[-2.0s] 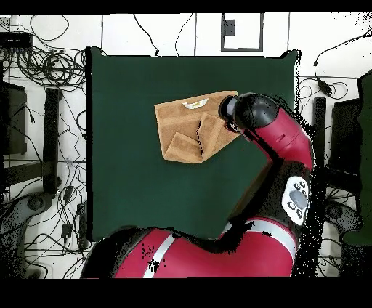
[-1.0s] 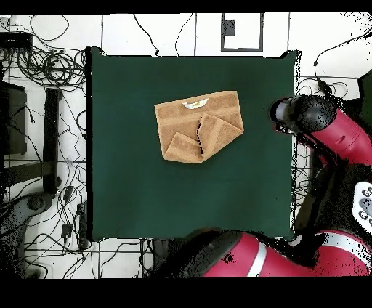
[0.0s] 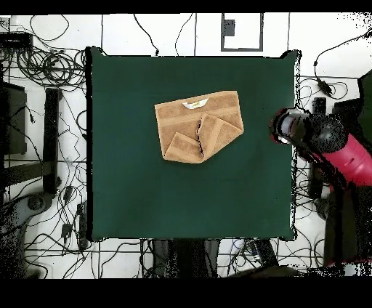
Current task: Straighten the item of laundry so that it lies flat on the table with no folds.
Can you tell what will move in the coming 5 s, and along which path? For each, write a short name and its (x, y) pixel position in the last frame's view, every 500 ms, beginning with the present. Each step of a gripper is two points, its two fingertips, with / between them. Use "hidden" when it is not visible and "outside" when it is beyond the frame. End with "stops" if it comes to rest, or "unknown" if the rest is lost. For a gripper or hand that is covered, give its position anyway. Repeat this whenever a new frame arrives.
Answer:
gripper: (286, 122)/(282, 133) (296, 131)/(291, 142) (287, 130)/(283, 141) (261, 105)/(259, 117) (226, 83)/(226, 95) (220, 88)/(220, 100) (235, 98)/(234, 109) (236, 90)/(235, 102) (225, 90)/(224, 103) (226, 98)/(226, 110) (253, 105)/(251, 116)

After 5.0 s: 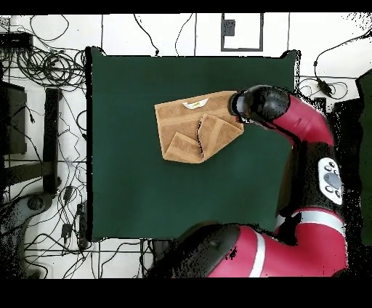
tan towel: (199, 126) (199, 126) (199, 126) (199, 126) (199, 126) (199, 126) (199, 126) (199, 126) (199, 126) (205, 125) (206, 124)
gripper: (250, 104)/(249, 116) (278, 112)/(276, 123) (279, 117)/(277, 128) (266, 123)/(264, 134) (260, 119)/(259, 131) (258, 117)/(257, 128) (244, 115)/(244, 126) (222, 113)/(222, 124) (226, 113)/(226, 124) (235, 116)/(235, 124) (236, 122)/(236, 122)

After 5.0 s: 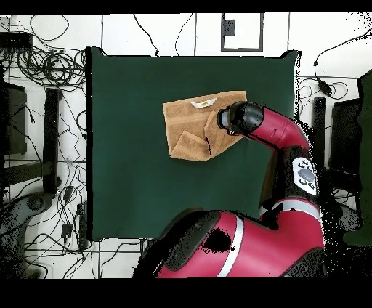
tan towel: (206, 124) (206, 124) (208, 125) (209, 127) (212, 130) (213, 132) (215, 135) (220, 140) (223, 143) stops
gripper: (236, 122)/(236, 122) (237, 122)/(237, 122) (238, 124)/(238, 124) (255, 142)/(255, 142) (260, 156)/(260, 156) (258, 159)/(258, 159) (258, 164)/(258, 164) (260, 176)/(260, 176) (258, 180)/(258, 180) stops

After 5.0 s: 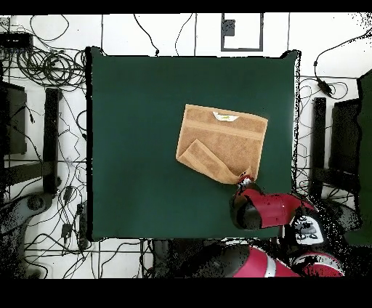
gripper: (256, 181)/(256, 181) (262, 182)/(268, 191) (269, 186)/(275, 195) (285, 188)/(289, 198) (327, 206)/(329, 217) (343, 199)/(349, 210) (323, 177)/(329, 187) (299, 172)/(304, 180) (299, 156)/(304, 164) (300, 148)/(304, 156) (300, 142)/(305, 151)

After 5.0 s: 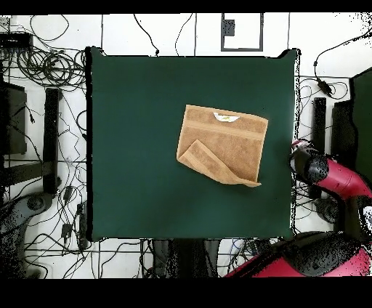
gripper: (302, 144)/(306, 153) (299, 139)/(303, 149) (291, 137)/(295, 147) (274, 126)/(277, 137) (259, 117)/(263, 128) (248, 117)/(250, 128) (244, 121)/(245, 132) (245, 124)/(245, 135) (235, 131)/(234, 143) (234, 134)/(232, 145) (229, 136)/(226, 147)

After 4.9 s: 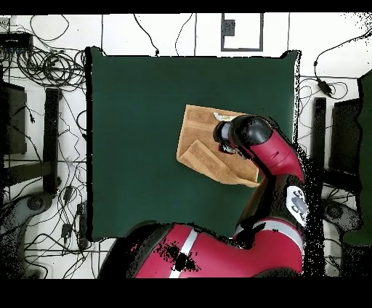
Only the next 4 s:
tan towel: (224, 145) (224, 145) (225, 146) (249, 155) (266, 165) stops
gripper: (230, 136)/(227, 147) (226, 141)/(223, 152) (230, 148)/(227, 158) (254, 158)/(251, 169) (276, 169)/(274, 179) (282, 171)/(280, 181) (281, 170)/(279, 181) stops

